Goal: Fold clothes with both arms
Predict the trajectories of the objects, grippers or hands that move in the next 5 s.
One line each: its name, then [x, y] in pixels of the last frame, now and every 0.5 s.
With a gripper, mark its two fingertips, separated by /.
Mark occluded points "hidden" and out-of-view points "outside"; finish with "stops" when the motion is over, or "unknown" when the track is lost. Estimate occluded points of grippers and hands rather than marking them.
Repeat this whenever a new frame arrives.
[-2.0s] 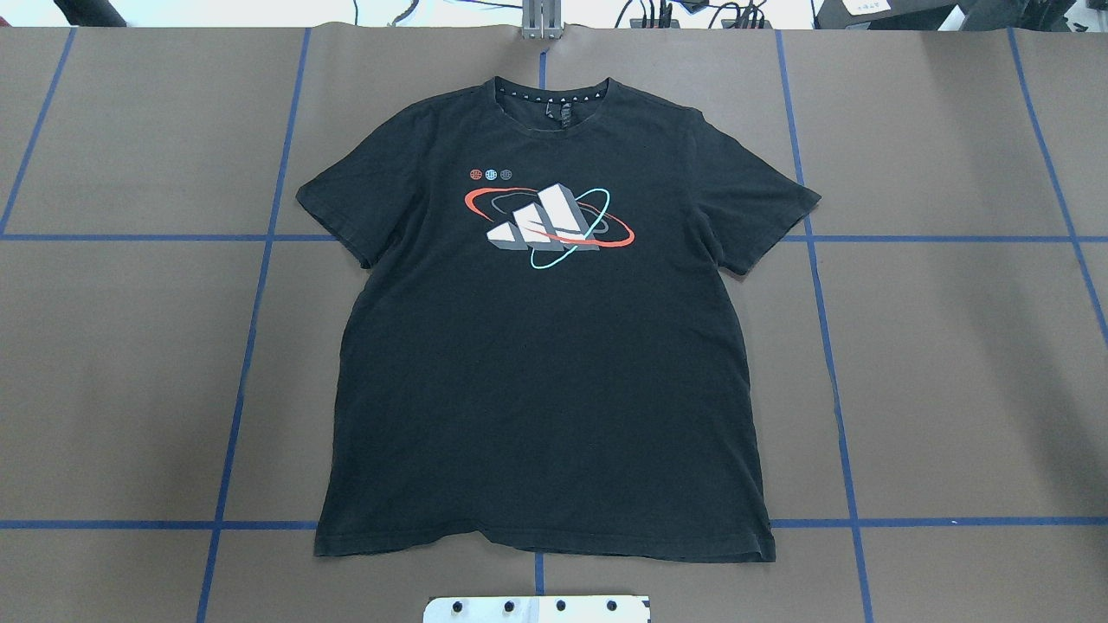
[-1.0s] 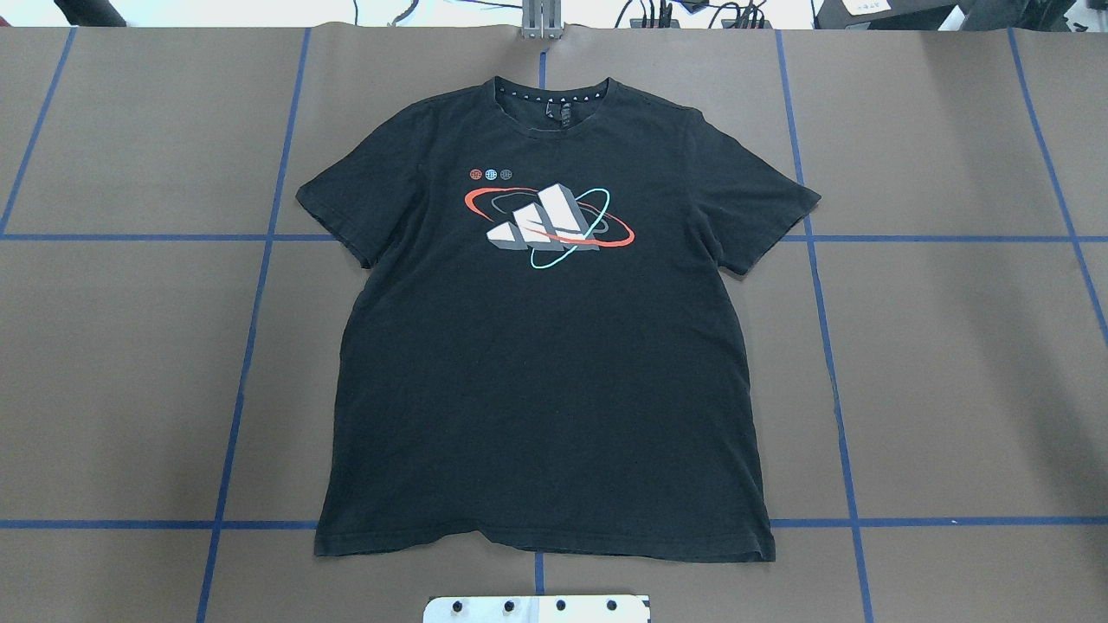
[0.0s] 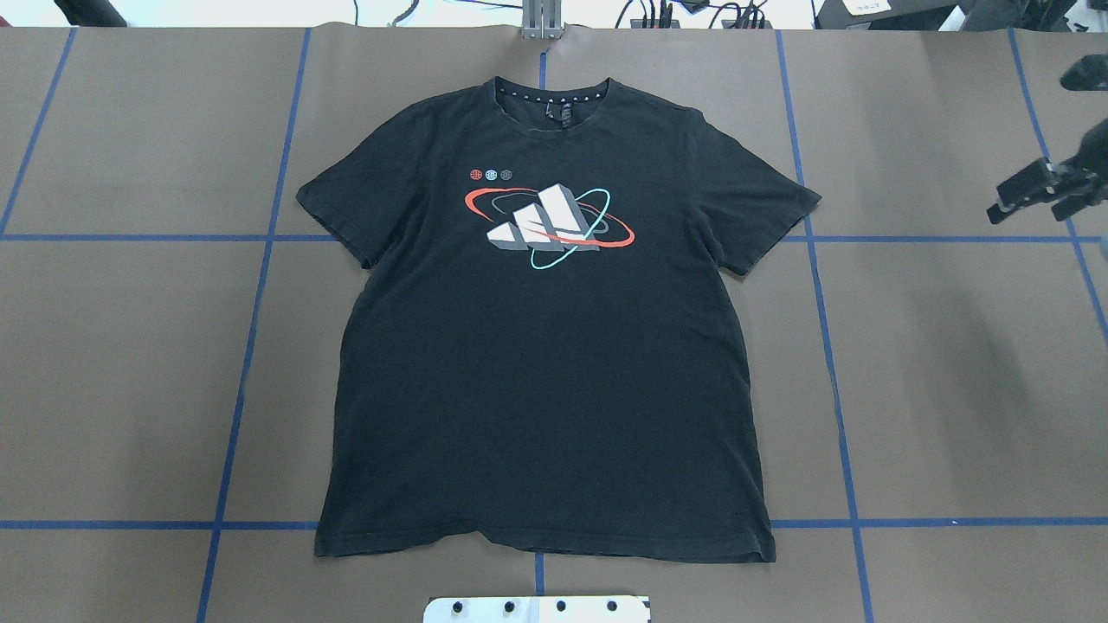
robot's left gripper: outside outside outside outside outside outside outside outside outside outside outside/[16, 150]
robot's right gripper: [992, 218]/[1053, 215] [863, 155]/[918, 158] [814, 152]/[865, 158] [798, 178]/[847, 183] [794, 192]/[838, 196] [809, 198]/[818, 199] [793, 185]/[794, 185] [711, 171]/[711, 171] [645, 156]/[645, 156] [622, 169]/[622, 169] [600, 177]/[637, 189]

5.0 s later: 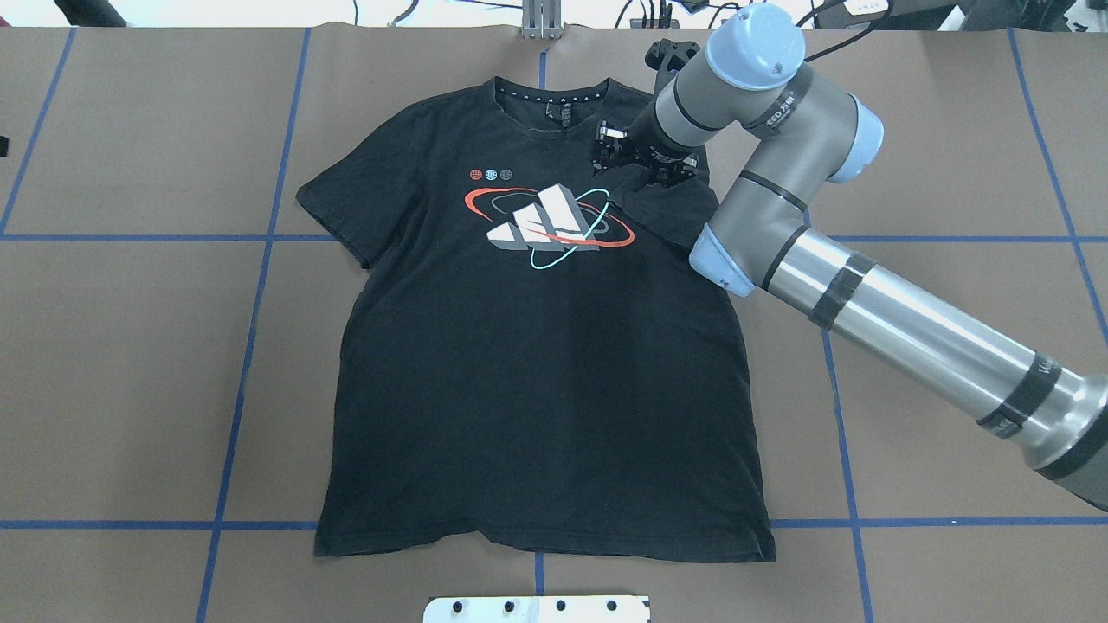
robot's left gripper: outside/[12, 151] [126, 152]/[177, 153] [227, 180]/[273, 173] [270, 190]/[308, 182] [287, 195]/[318, 188] [290, 198]/[315, 193] [305, 195]/[305, 195] [343, 174]/[343, 174] [422, 165]/[422, 165] [449, 166]/[449, 165] [452, 173]/[459, 168]
robot's right gripper: [600, 176]/[636, 188] [626, 210]/[682, 227] [649, 228]/[705, 245] [651, 229]/[706, 246] [652, 230]/[707, 246] [650, 231]/[706, 248] [649, 234]/[704, 251] [651, 235]/[706, 251] stops

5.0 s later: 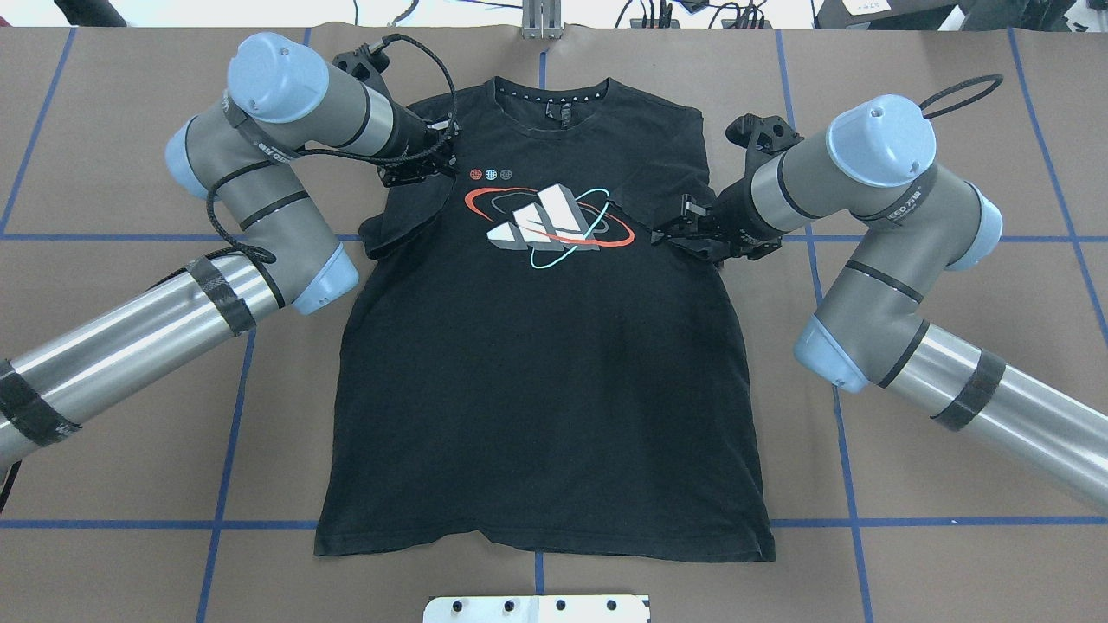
robot's left gripper: [452, 173]/[458, 168] [439, 181]/[482, 151] [418, 192]/[463, 160] [409, 198]/[454, 166] [407, 199]/[452, 167] [405, 200]/[451, 167] [405, 200]/[451, 167] [405, 200]/[451, 167] [405, 200]/[451, 167] [404, 201]/[450, 167] [349, 245]/[395, 211]
robot's right gripper: [656, 240]/[711, 256] [661, 245]/[716, 269] [696, 358]/[751, 391] [744, 457]/[801, 490] [738, 508]/[792, 540] [747, 523]/[782, 544] [748, 531]/[784, 552] [749, 538]/[784, 557] [765, 552]/[773, 557] [780, 555]/[780, 555] [798, 559]/[799, 559]

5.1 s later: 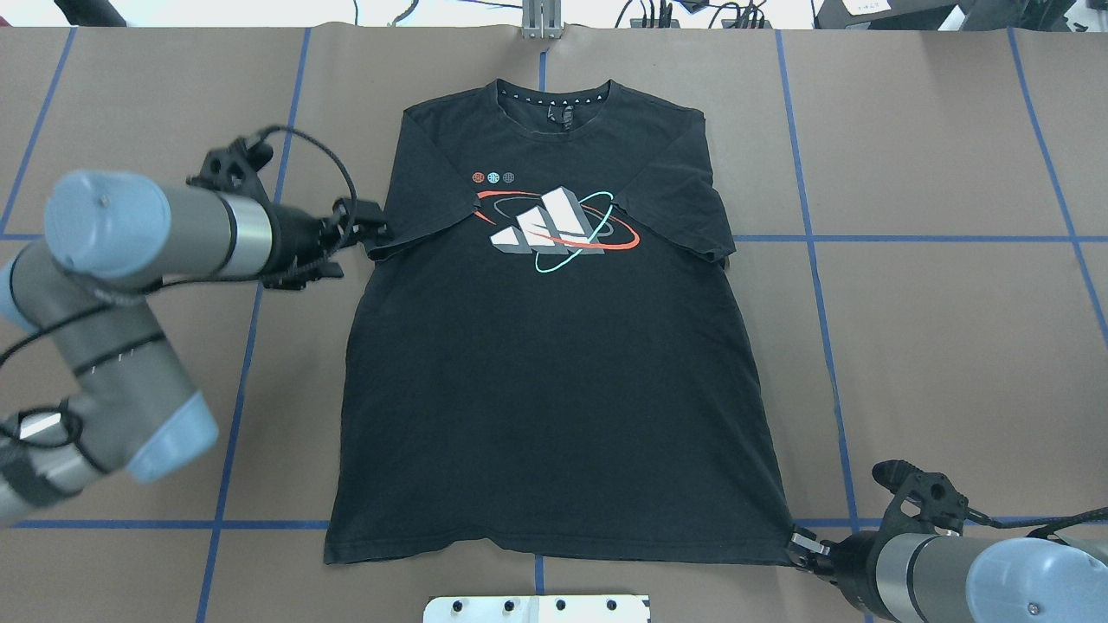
black printed t-shirt: [552, 337] [552, 337] [552, 337] [552, 337] [552, 337] [552, 337] [552, 337] [550, 346] [550, 364] [552, 364] [550, 323]
robot's left gripper: [342, 269]/[389, 234] [303, 413]/[355, 376] [309, 519]/[359, 483] [311, 544]/[353, 515] [317, 556]/[352, 531] [324, 563]/[349, 546] [335, 554]/[335, 554] [320, 566]/[320, 566] [309, 606]/[309, 605] [319, 545]/[319, 545] [326, 386]/[326, 385]
robot's right gripper: [798, 560]/[799, 560] [796, 561]/[797, 561] [795, 562]/[795, 562] [794, 563]/[794, 563] [793, 563]/[793, 563] [793, 563]/[793, 564] [793, 563]/[793, 563] [793, 574]/[793, 574] [816, 613]/[816, 613] [830, 549]/[830, 549] [807, 408]/[808, 408]

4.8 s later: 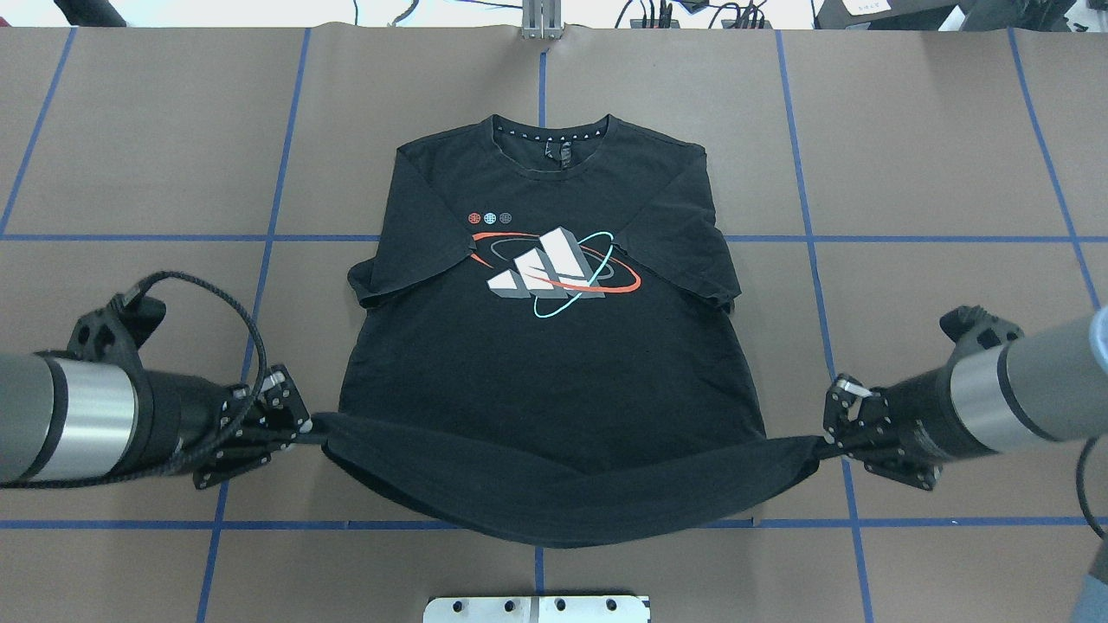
black printed t-shirt: [551, 337] [548, 290] [545, 262] [540, 246] [535, 236] stops
robot's left gripper: [325, 435]/[325, 435] [318, 295]/[318, 294] [306, 218]/[306, 218] [322, 144]/[322, 144] [344, 132]/[344, 132] [342, 136]/[342, 136] [346, 135]/[348, 134] [345, 136]/[347, 134] [339, 140]/[348, 130] stops
robot's right gripper: [819, 452]/[820, 453] [800, 321]/[800, 322] [786, 225]/[786, 225] [761, 171]/[761, 171] [742, 161]/[742, 162] [736, 154]/[736, 154] [722, 149]/[722, 149] [713, 145]/[714, 145] [705, 140]/[712, 145] [670, 148]/[699, 174] [710, 246]/[745, 275]

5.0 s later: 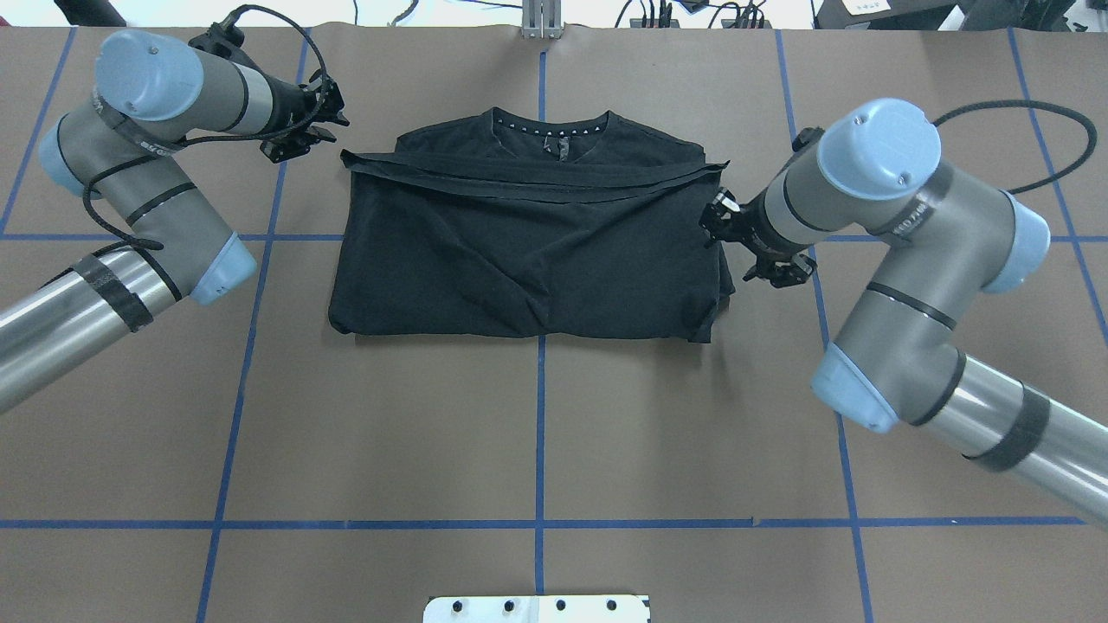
robot's right gripper: [710, 244]/[744, 273] [703, 303]/[737, 338] [691, 327]/[725, 360] [688, 335]/[720, 365] [691, 335]/[720, 363] [710, 349]/[710, 349] [714, 350]/[714, 350] [749, 366]/[749, 366] [748, 383]/[748, 384] [712, 357]/[729, 374] [702, 342]/[733, 371]

